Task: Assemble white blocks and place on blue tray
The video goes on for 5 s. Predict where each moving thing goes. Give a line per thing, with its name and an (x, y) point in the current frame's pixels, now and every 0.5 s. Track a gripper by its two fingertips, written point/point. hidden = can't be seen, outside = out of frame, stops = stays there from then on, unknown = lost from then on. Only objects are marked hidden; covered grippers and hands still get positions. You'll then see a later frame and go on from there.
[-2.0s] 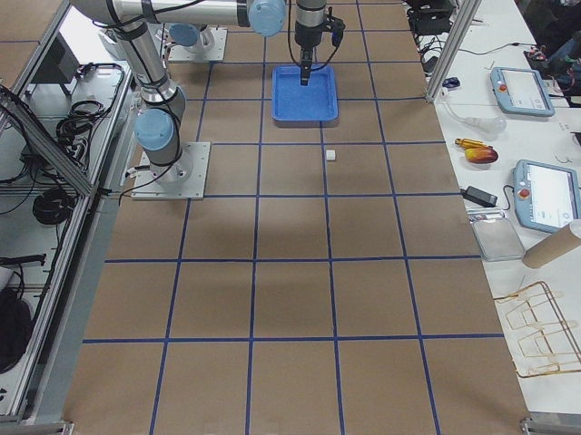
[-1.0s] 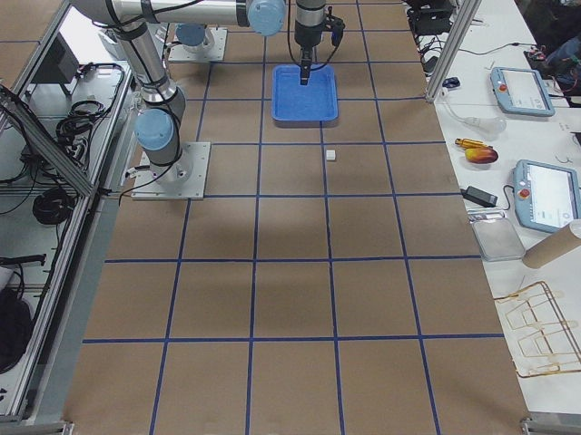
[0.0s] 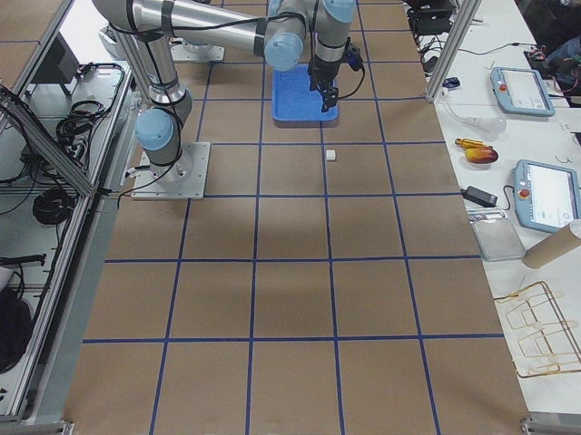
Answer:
small white block: hidden hidden (320, 38) (320, 37) (321, 35) (316, 48) (311, 61) (307, 73) (305, 81) (304, 89) (303, 93)
robot's left gripper: (322, 29)/(322, 40) (321, 31)/(321, 41) (320, 35)/(320, 42) (320, 37)/(320, 41) (322, 37)/(322, 41) (321, 41)/(321, 45) (314, 56)/(315, 60) (306, 72)/(308, 76) (304, 83)/(306, 88) (304, 89)/(306, 93) (303, 92)/(304, 97)
robot's right gripper: (313, 94)/(325, 113) (319, 113)/(338, 130) (323, 133)/(345, 146) (327, 147)/(351, 153) (331, 153)/(355, 156) (323, 155)/(346, 158) (317, 156)/(340, 158) stops

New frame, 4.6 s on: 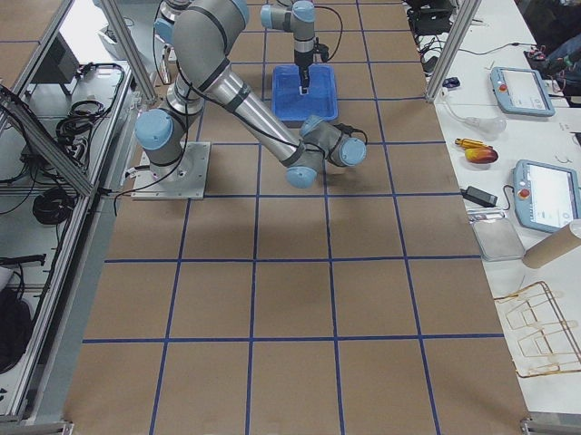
robot's left gripper: (304, 89)/(305, 94) (302, 92)/(304, 97) (303, 89)/(305, 99) (311, 80)/(313, 88) (319, 75)/(320, 76) (317, 77)/(317, 77) (307, 84)/(307, 84) (303, 89)/(303, 89) stops
robot's right gripper: (318, 155)/(340, 156) (321, 155)/(336, 156) (323, 155)/(334, 156) (324, 152)/(333, 153) (325, 134)/(334, 135) (319, 105)/(328, 106) (314, 97)/(323, 98) (306, 99)/(314, 100) (302, 101)/(310, 102) stops

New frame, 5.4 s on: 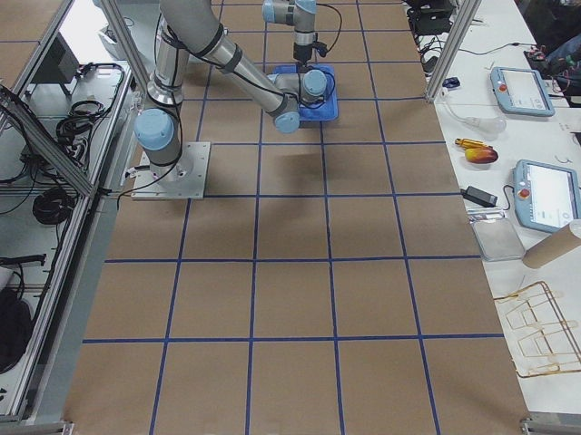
robot's left gripper: (301, 90)/(301, 90) (300, 90)/(300, 90) (300, 90)/(300, 91) (301, 90)/(301, 90) (301, 91)/(301, 91) (300, 92)/(300, 92) (299, 93)/(299, 93) (304, 86)/(304, 86) (315, 58)/(315, 58) (311, 20)/(311, 20) outside
robot's right gripper: (300, 103)/(308, 104) (299, 102)/(307, 102) (297, 100)/(306, 101) (293, 97)/(313, 101) (299, 89)/(316, 102) (311, 77)/(321, 96) (327, 71)/(334, 89) (323, 62)/(325, 80) (321, 63)/(319, 80) (323, 66)/(318, 83) (317, 64)/(311, 82)

